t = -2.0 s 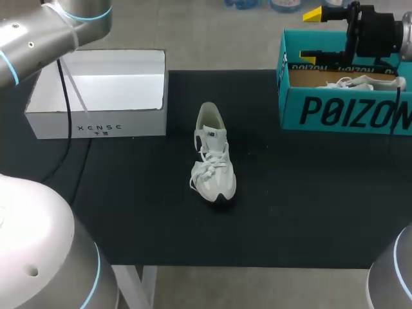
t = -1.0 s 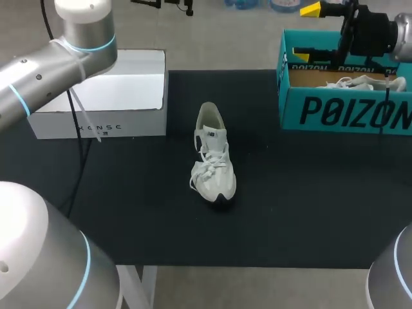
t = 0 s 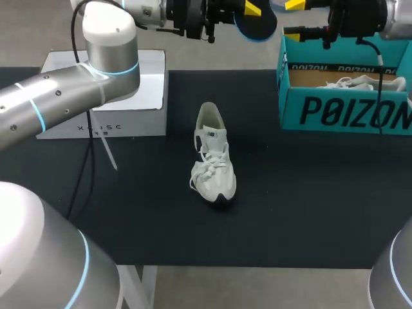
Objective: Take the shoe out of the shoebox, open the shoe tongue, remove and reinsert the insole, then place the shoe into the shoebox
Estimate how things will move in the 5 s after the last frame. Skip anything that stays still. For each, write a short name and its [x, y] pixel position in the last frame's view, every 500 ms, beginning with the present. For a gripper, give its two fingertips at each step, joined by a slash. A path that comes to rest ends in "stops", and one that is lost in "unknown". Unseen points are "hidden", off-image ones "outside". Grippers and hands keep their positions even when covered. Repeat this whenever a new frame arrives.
black insole with blue underside: [255, 14] [260, 17] [263, 17] [264, 18] [264, 19] [265, 19] [259, 18] [249, 17] [237, 22] [224, 31] [211, 41]
robot's left gripper: [260, 16]/[259, 17] [265, 19]/[265, 21] [268, 18]/[267, 19] [268, 19]/[267, 21] [252, 7]/[249, 32] [216, 23]/[209, 57] [169, 52]/[151, 80] [120, 43]/[103, 74] stops
robot's right gripper: [285, 7]/[283, 30] [274, 11]/[272, 26] [271, 16]/[270, 24] [271, 21]/[270, 24] [271, 23]/[271, 25] [271, 25]/[271, 27] [267, 21]/[267, 23] [254, 18]/[254, 20] [246, 21]/[246, 22] [241, 31]/[241, 32] [216, 53]/[217, 53]

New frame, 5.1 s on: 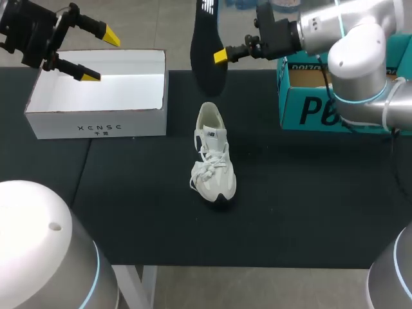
black insole with blue underside: [208, 42] [207, 61] [207, 72] [208, 80] [207, 87] [210, 98] [212, 103] [212, 106] [213, 112] [213, 118] [213, 123]
robot's right gripper: [214, 59]/[215, 60] [213, 80]/[214, 80] [213, 93]/[213, 93] [211, 96]/[212, 96] [211, 102]/[212, 103] [214, 114]/[215, 115] [214, 113]/[218, 115] [214, 110]/[215, 110] [217, 125]/[218, 125] [214, 107]/[217, 108] [214, 117]/[215, 118]

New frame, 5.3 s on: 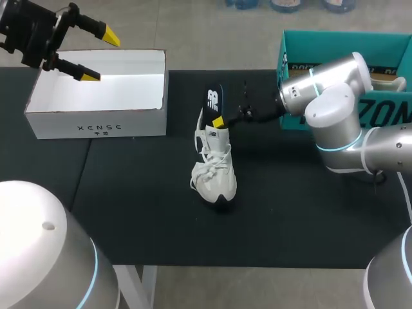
black insole with blue underside: [213, 126] [211, 125] [211, 136] [211, 142] [212, 147] [212, 153] [212, 149] [211, 151] stops
robot's right gripper: [214, 127]/[214, 127] [212, 105]/[213, 106] [212, 122]/[213, 122] [210, 119]/[214, 120] [210, 115]/[211, 115] [210, 127]/[211, 128] [203, 121]/[212, 123] [205, 123]/[209, 124] [204, 120]/[216, 121] [207, 124]/[208, 124] [205, 126]/[206, 126]

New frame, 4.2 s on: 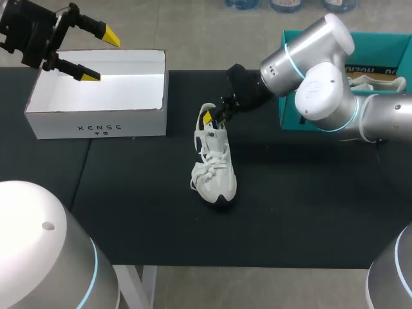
robot's right gripper: [204, 122]/[213, 123] [206, 125]/[207, 125] [205, 125]/[210, 126] [203, 118]/[225, 118] [218, 115]/[226, 113] [215, 117]/[216, 117] [217, 122]/[217, 122] [219, 121]/[219, 121] [219, 124]/[219, 124] [219, 129]/[219, 129] [213, 138]/[214, 138]

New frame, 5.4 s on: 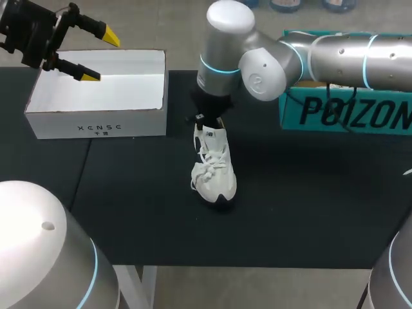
robot's right gripper: [204, 137]/[204, 137] [213, 127]/[213, 127] [216, 132]/[216, 132] [210, 136]/[211, 136] [206, 138]/[206, 138] [205, 137]/[205, 137] [215, 128]/[216, 128] [212, 135]/[213, 135] [209, 123]/[209, 123] [212, 124]/[212, 124] [218, 129]/[218, 129]

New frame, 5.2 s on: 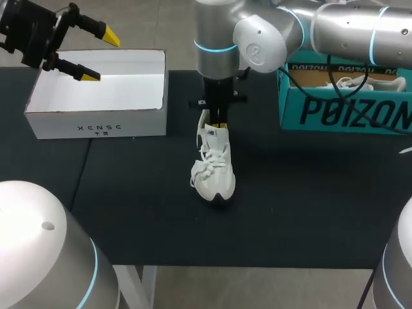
robot's right gripper: [218, 130]/[218, 130] [203, 134]/[222, 131] [194, 134]/[224, 130] [193, 135]/[224, 130] [196, 139]/[228, 136] [205, 147]/[221, 145] [213, 142]/[214, 142] [204, 130]/[204, 130] [206, 126]/[207, 126] [213, 102]/[214, 96] [211, 110]/[212, 99]

